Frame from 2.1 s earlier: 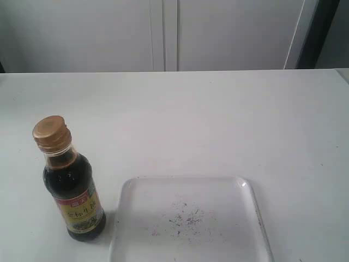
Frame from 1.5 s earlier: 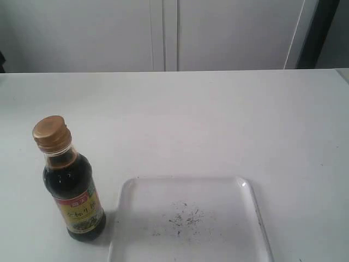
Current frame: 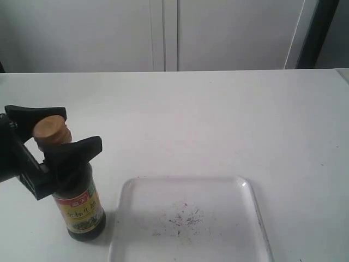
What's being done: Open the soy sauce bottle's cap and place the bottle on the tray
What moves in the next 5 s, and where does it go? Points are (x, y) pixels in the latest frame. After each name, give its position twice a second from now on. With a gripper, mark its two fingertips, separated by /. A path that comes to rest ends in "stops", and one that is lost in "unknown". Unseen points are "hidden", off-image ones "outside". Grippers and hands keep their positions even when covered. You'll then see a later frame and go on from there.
soy sauce bottle with orange flip cap: (71, 181) (71, 181) (71, 181) (72, 181) (74, 180) (75, 178) (76, 176) stops
robot's left gripper: (73, 115)/(107, 144) (65, 127)/(100, 155) (78, 139)/(109, 167) (82, 148)/(111, 174) (83, 158)/(112, 185) (84, 165)/(107, 187) (86, 168)/(106, 189) stops
robot's right gripper: outside outside outside outside outside outside (194, 38)/(194, 38) (168, 87)/(168, 87) (136, 110)/(136, 109) (104, 116)/(104, 116) (86, 115)/(86, 115)

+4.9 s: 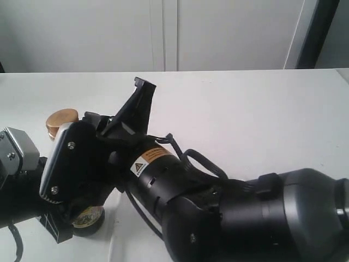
soy sauce bottle with orange flip cap: (76, 176) (76, 176) (76, 176) (75, 174) (75, 174) (75, 174) (74, 172) (63, 154) (59, 139) (112, 124) (176, 148)
robot's left gripper: (86, 167)/(106, 190) (86, 167)/(106, 190) (86, 167)/(106, 190) (86, 167)/(106, 190) (86, 167)/(107, 190) (87, 167)/(107, 190) (88, 167)/(108, 190) (78, 147)/(101, 169) (76, 132)/(101, 152) (132, 119)/(156, 146) (186, 143)/(210, 170)
robot's right gripper: (89, 116)/(89, 116) (84, 117)/(84, 117) (59, 102)/(59, 102) (41, 79)/(41, 79) (94, 78)/(94, 78) (154, 112)/(154, 112) (229, 154)/(229, 154) (250, 139)/(250, 139) (247, 131)/(247, 131) (257, 130)/(257, 130) (268, 125)/(268, 124)

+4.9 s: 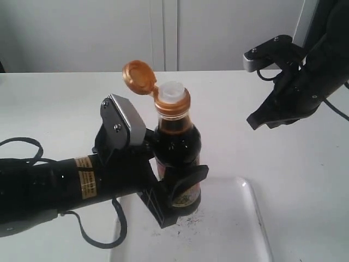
soy sauce bottle with orange flip cap: (176, 145) (182, 163) (190, 173) (191, 174) (193, 179) stops
robot's left gripper: (184, 141)/(209, 169) (188, 157)/(211, 183) (195, 170)/(219, 197) (196, 170)/(219, 197) (200, 168)/(231, 211) (200, 167)/(231, 212) (199, 151)/(233, 198) (194, 123)/(231, 173) (181, 67)/(229, 111) (175, 24)/(204, 42) (143, 31)/(145, 33)

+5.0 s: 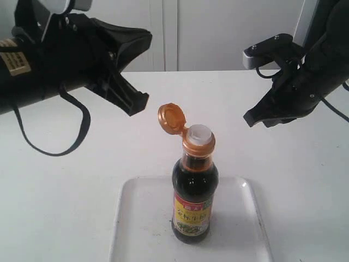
robot's left gripper: (149, 30)/(151, 32) (74, 43)/(76, 44) (8, 60)/(11, 61) outside outside outside outside outside outside outside outside
robot's right gripper: (265, 123)/(265, 123) (264, 122)/(264, 122) (272, 129)/(272, 129) (314, 127)/(314, 127) (321, 74)/(321, 74) (345, 58)/(345, 58) outside outside stops

